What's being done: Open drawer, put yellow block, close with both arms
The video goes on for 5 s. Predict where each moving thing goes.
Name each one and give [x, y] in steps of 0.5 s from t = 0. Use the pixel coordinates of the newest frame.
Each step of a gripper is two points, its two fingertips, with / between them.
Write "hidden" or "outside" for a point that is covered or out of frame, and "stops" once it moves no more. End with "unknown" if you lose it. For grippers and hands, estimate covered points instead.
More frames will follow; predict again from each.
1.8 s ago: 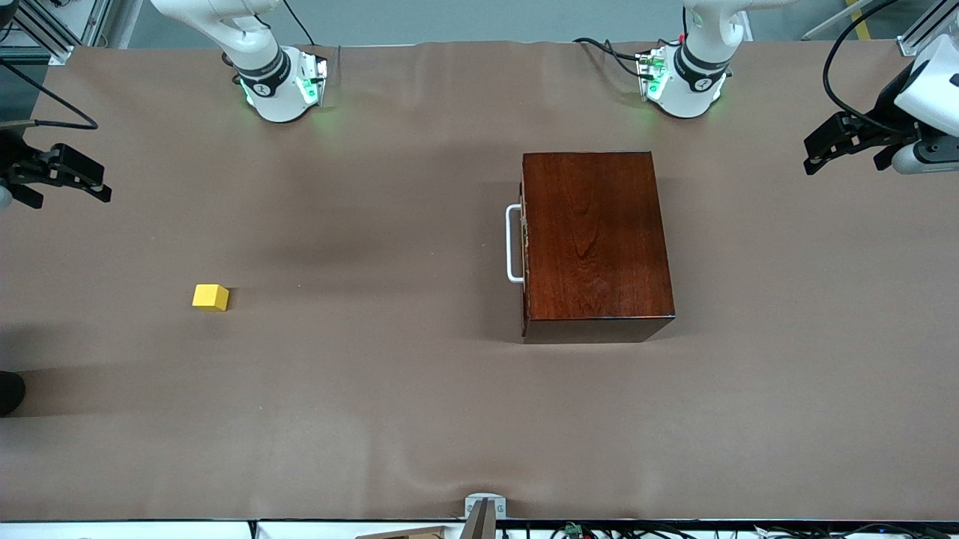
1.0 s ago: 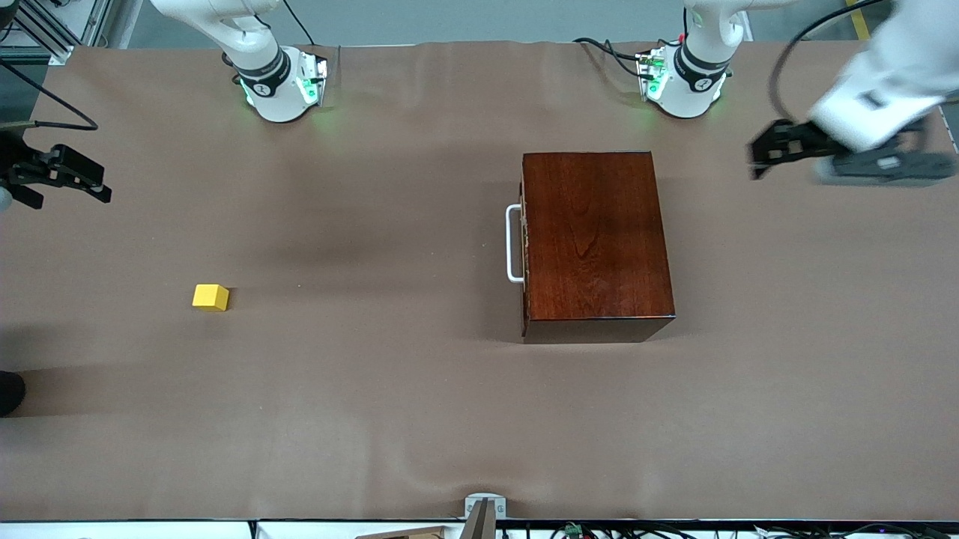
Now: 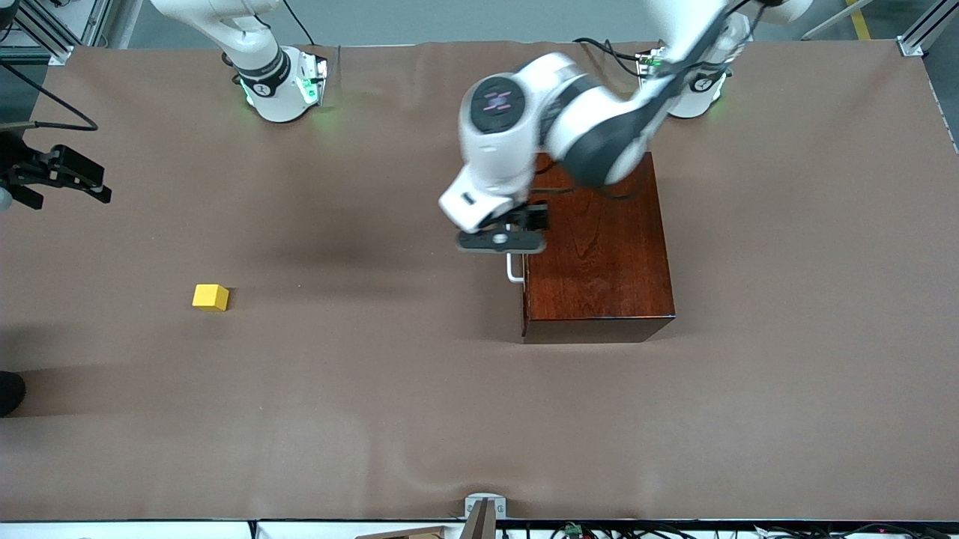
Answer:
wooden drawer with white handle: [584, 244] [584, 244] [578, 244] [559, 244] [541, 246] [530, 247] stops
robot's left gripper: [479, 232]/[527, 233] [465, 239]/[506, 238] [475, 245]/[514, 241] [442, 246]/[483, 242] [417, 245]/[459, 240] [412, 243]/[455, 238] [445, 217]/[496, 208] [619, 223]/[680, 201] [742, 238]/[808, 221] [772, 231]/[837, 213] [810, 208]/[878, 194]
robot's right gripper: [45, 203]/[108, 198] [45, 203]/[108, 198] [45, 203]/[108, 198] [45, 205]/[107, 199] [48, 216]/[110, 210] [44, 228]/[107, 223] [59, 251]/[119, 246] [88, 275]/[144, 271] [106, 297]/[159, 294] [112, 314]/[162, 313] [127, 326]/[173, 326]

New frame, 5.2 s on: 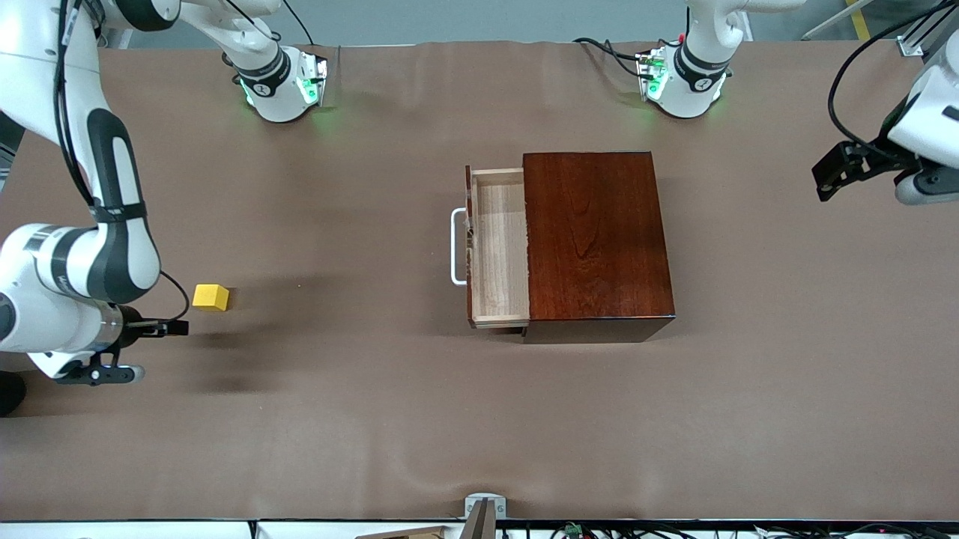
yellow block: [211, 298] [211, 298] [211, 298] [211, 298] [213, 297] [220, 300] [236, 292] [271, 279] [319, 249] [366, 229] [411, 225]
robot's left gripper: [823, 196]/[894, 187] [821, 179]/[891, 172] [819, 178]/[887, 172] [818, 177]/[884, 172] [822, 177]/[888, 171] [821, 181]/[887, 175] [839, 189]/[903, 180] [816, 203]/[880, 197] [810, 215]/[873, 209] [820, 217]/[883, 210] [812, 225]/[874, 220]
robot's right gripper: [139, 331]/[183, 330] [160, 323]/[202, 324] [182, 308]/[219, 310] [192, 297]/[220, 299] [197, 297]/[218, 298] [200, 299]/[223, 301] [217, 290]/[241, 295] [247, 277]/[270, 287] [313, 239]/[333, 257] [352, 205]/[368, 228] [405, 186]/[417, 211]

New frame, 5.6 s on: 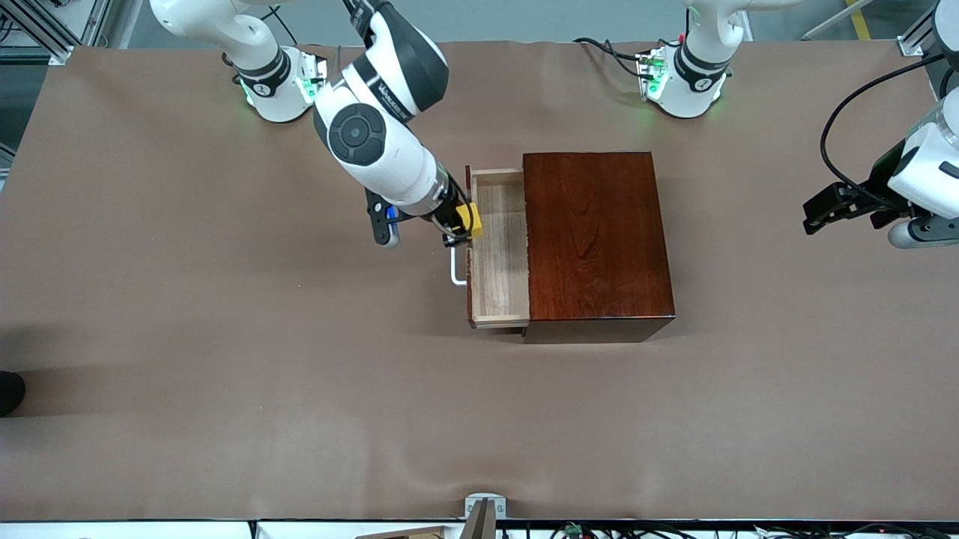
yellow block: [468, 220] [486, 225] [488, 226] [493, 229] stops
robot's left gripper: [810, 229]/[872, 223] [808, 231]/[870, 226] [807, 233]/[868, 228] [796, 232]/[858, 229] [793, 228]/[855, 225] [793, 227]/[855, 224] [794, 227]/[856, 224] [754, 227]/[812, 220] [605, 231]/[657, 215] [456, 237]/[503, 218] [401, 255]/[441, 235]
robot's right gripper: [460, 208]/[466, 234] [479, 213]/[485, 237] [483, 215]/[488, 240] [488, 217]/[492, 242] [490, 220]/[494, 244] [488, 217]/[493, 250] [472, 217]/[479, 263] [418, 234]/[426, 285] [351, 236]/[366, 287] [288, 239]/[311, 286] [181, 245]/[215, 280]

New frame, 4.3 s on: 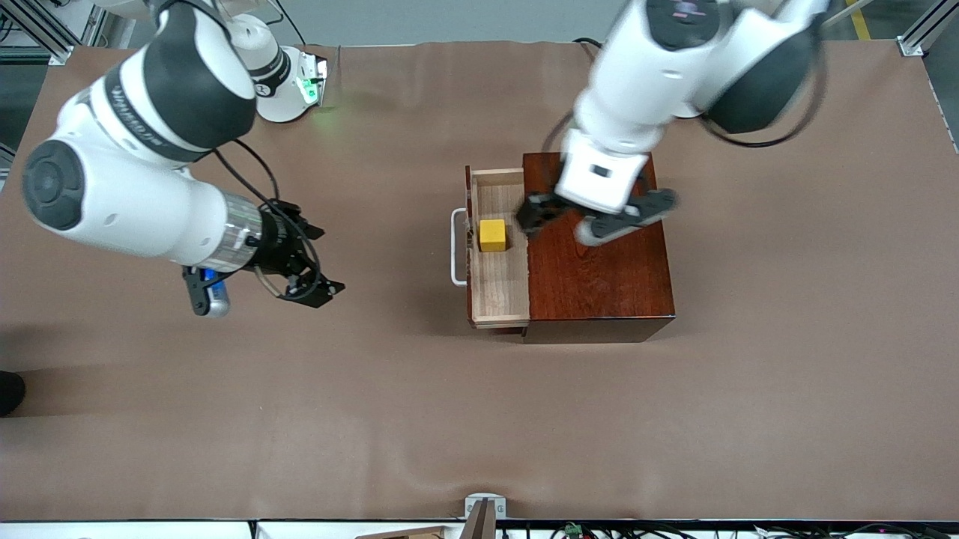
yellow block: [491, 235] [491, 235] [491, 235] [501, 235] [511, 234] hidden hidden hidden hidden hidden hidden
wooden drawer with white handle: [530, 247] [530, 247] [530, 247] [541, 247] [553, 246] [572, 246] [583, 244] stops
robot's left gripper: [526, 234]/[575, 215] [421, 246]/[465, 228] [390, 259]/[424, 236] [402, 265]/[424, 234] [427, 265]/[444, 232] [472, 268]/[486, 230] [486, 267]/[500, 229] [483, 260]/[510, 225] [537, 256]/[583, 228] [620, 260]/[677, 241] [723, 258]/[785, 239]
robot's right gripper: [320, 237]/[339, 287] [232, 242]/[261, 283] [135, 248]/[180, 271] [70, 243]/[126, 249] [59, 229]/[116, 231] [54, 216]/[114, 206] [42, 218]/[104, 208] [38, 217]/[101, 207] stops

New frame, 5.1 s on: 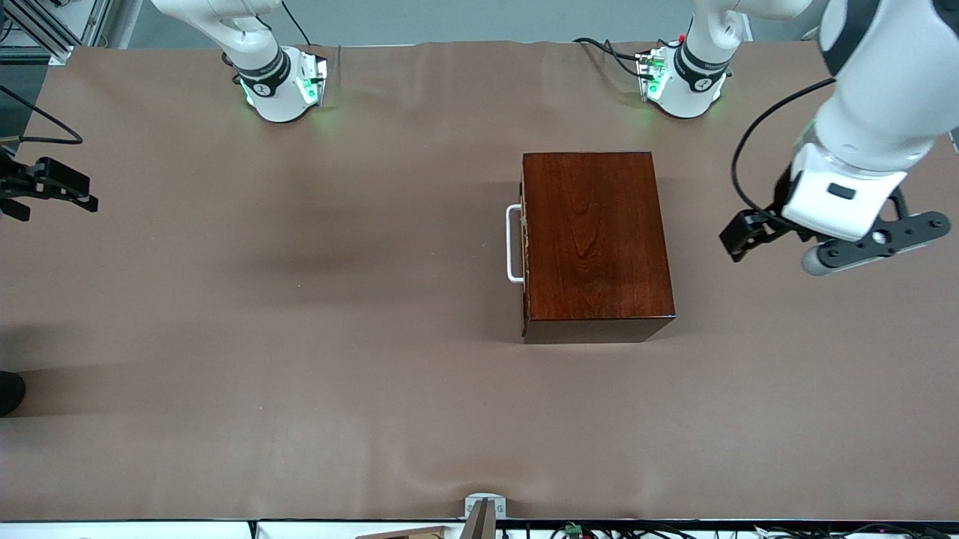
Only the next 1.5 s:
robot's left gripper: [736, 256]/[798, 237] [771, 237]/[833, 222] [797, 202]/[861, 194] [806, 182]/[873, 178]

